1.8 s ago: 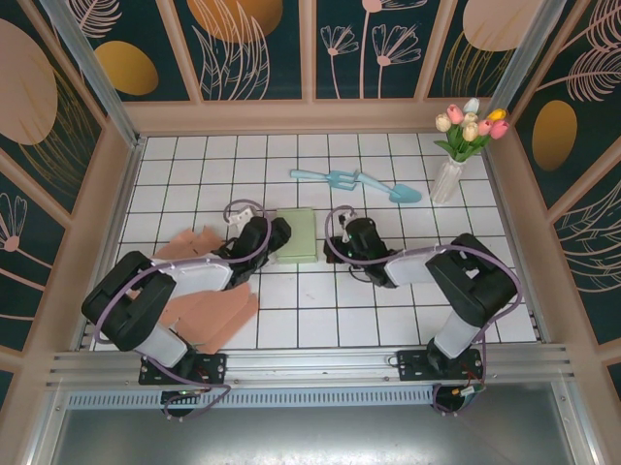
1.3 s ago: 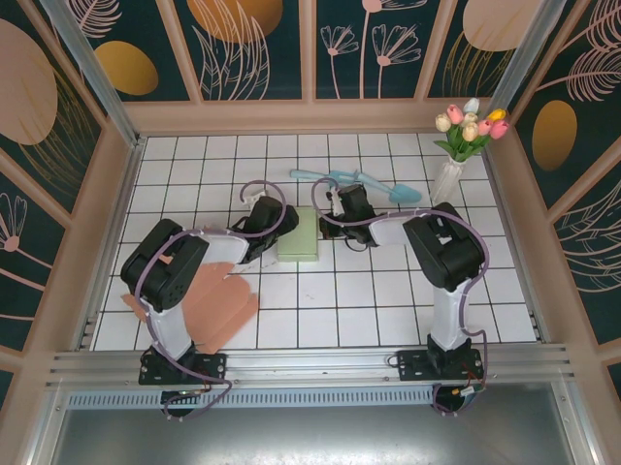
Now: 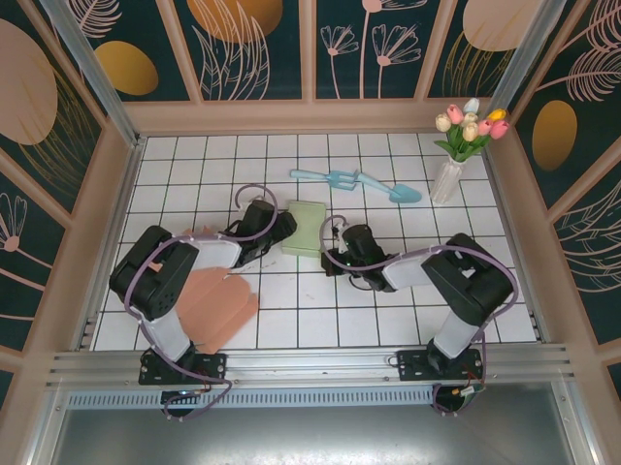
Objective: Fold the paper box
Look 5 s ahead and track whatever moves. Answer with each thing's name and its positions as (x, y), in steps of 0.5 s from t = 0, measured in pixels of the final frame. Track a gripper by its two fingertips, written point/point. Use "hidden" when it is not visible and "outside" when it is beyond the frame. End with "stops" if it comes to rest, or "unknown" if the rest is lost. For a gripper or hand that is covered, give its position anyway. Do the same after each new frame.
green paper box: (305, 229) (309, 222) (308, 222) (310, 221) (310, 220) (319, 218) (343, 217) (359, 211) stops
robot's left gripper: (272, 231)/(290, 221) (290, 238)/(306, 228) (266, 236)/(282, 225) (295, 256)/(309, 248) (303, 249)/(317, 240) (291, 237)/(304, 227) (314, 219)/(328, 210) (330, 210)/(346, 202) (288, 211)/(309, 202) (188, 252)/(210, 234) (198, 247)/(217, 235)
robot's right gripper: (323, 257)/(323, 257) (309, 249)/(309, 249) (326, 228)/(333, 227) (309, 182)/(325, 177) (297, 192)/(311, 186) (318, 204)/(331, 200) (355, 211)/(369, 212) (377, 203)/(393, 206) (375, 195)/(393, 197) (309, 234)/(327, 228) (298, 240)/(316, 232)

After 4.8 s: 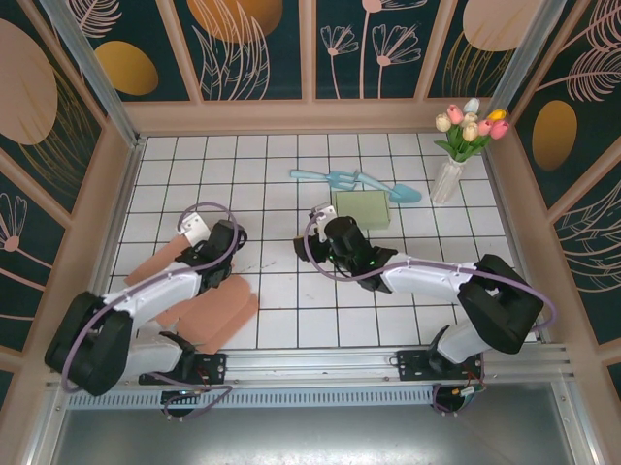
salmon pink paper box: (191, 289) (190, 284) (205, 278) (275, 266) (284, 267) (293, 268) (300, 265) (301, 259) (302, 261) (300, 256) (308, 252)
robot's left gripper: (195, 247)/(217, 231) (203, 244)/(219, 234) (228, 238)/(228, 238) (302, 223)/(316, 218) (216, 241)/(237, 228) (231, 244)/(242, 239) (255, 232)/(256, 233) (250, 232)/(251, 232) (250, 232)/(251, 233) (241, 227)/(251, 231) (258, 222)/(259, 222)
robot's right gripper: (298, 238)/(316, 230) (303, 240)/(321, 232) (318, 235)/(338, 227) (361, 221)/(382, 219) (346, 228)/(366, 224) (319, 221)/(338, 213) (299, 206)/(309, 187) (321, 222)/(323, 205) (331, 220)/(330, 208) (330, 214)/(330, 213) (338, 211)/(338, 210)

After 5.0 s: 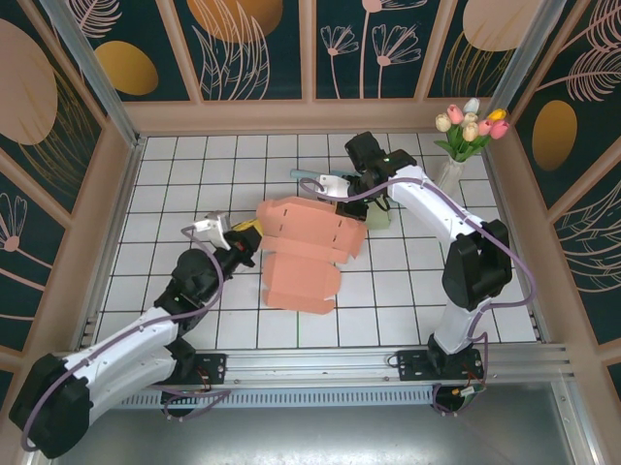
robot's left gripper: (257, 222)/(259, 222) (273, 208)/(276, 208) (293, 208)/(295, 208) (267, 224)/(270, 224) (262, 233)/(266, 232) (288, 227)/(291, 226) (284, 224)/(287, 223) (242, 245)/(253, 245) (240, 249)/(254, 251) (252, 252)/(265, 255) (260, 254)/(271, 258)
robot's right gripper: (338, 211)/(338, 210) (343, 221)/(343, 220) (340, 211)/(340, 211) (341, 215)/(341, 215) (342, 211)/(342, 210) (343, 205)/(343, 205) (345, 208)/(345, 207) (331, 221)/(331, 221) (326, 225)/(326, 225) stops

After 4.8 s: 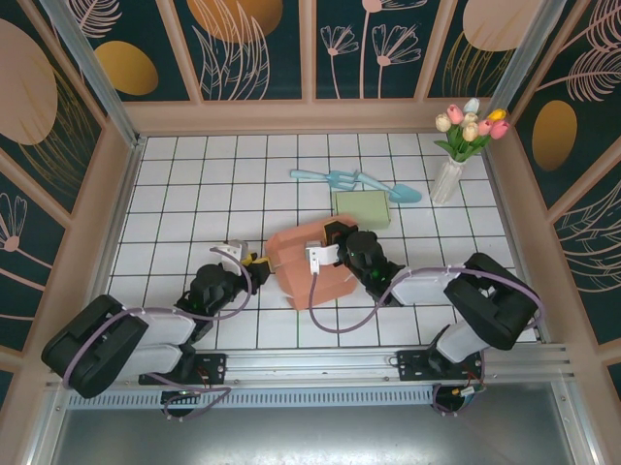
robot's left gripper: (257, 255)/(269, 259) (265, 252)/(275, 256) (280, 252)/(288, 255) (285, 248)/(294, 251) (281, 245)/(292, 247) (282, 242)/(293, 244) (281, 232)/(289, 233) (276, 229)/(280, 229) (270, 232)/(280, 231) (276, 228)/(279, 227) (263, 231)/(279, 230)

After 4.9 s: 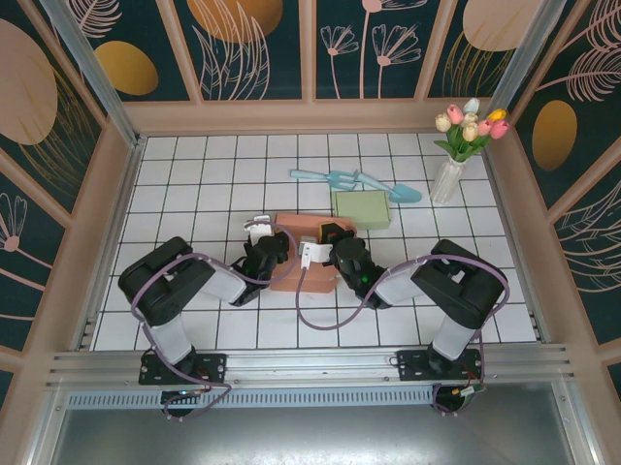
salmon pink paper box: (310, 252) (309, 252) (309, 249) (307, 250) (307, 249) (301, 248) (295, 250) (292, 253) (292, 252) stops
robot's left gripper: (264, 231)/(280, 230) (266, 225)/(281, 225) (272, 222)/(274, 222) (262, 227)/(276, 226) (273, 225)/(275, 225) (267, 228)/(269, 228) (261, 231)/(263, 231) stops
robot's right gripper: (323, 225)/(323, 225) (323, 224)/(323, 224) (320, 223)/(320, 223) (321, 223)/(321, 223) (320, 223)/(320, 223) (320, 228)/(322, 221) (329, 218)/(340, 207) (311, 213)/(327, 210) (300, 225)/(315, 223) (292, 225)/(305, 222) (316, 226)/(331, 223)

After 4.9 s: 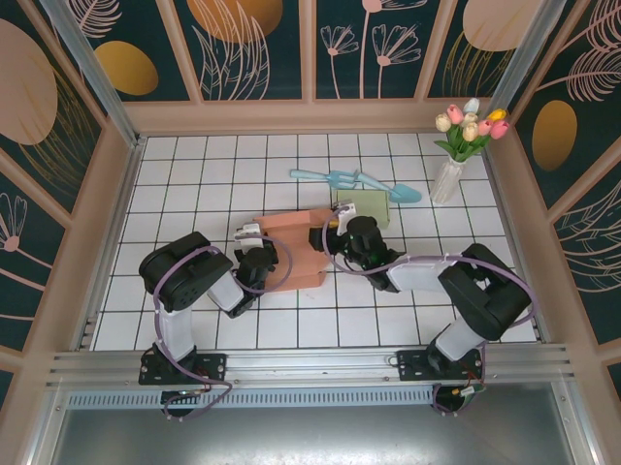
robot's left gripper: (259, 232)/(261, 232) (261, 232)/(263, 232) (262, 231)/(264, 231) (262, 231)/(264, 231) (263, 231)/(265, 231) (264, 230)/(266, 230) (265, 233)/(267, 233) (272, 235)/(274, 235) (271, 233)/(273, 233) (275, 233)/(276, 233) (280, 232)/(281, 232)
robot's right gripper: (311, 228)/(326, 224) (319, 228)/(335, 226) (318, 226)/(334, 223) (312, 224)/(326, 221) (298, 232)/(311, 228) (308, 236)/(323, 230) (340, 227)/(359, 221) (346, 240)/(360, 231) (335, 246)/(348, 235) (331, 240)/(342, 230) (323, 238)/(335, 229)

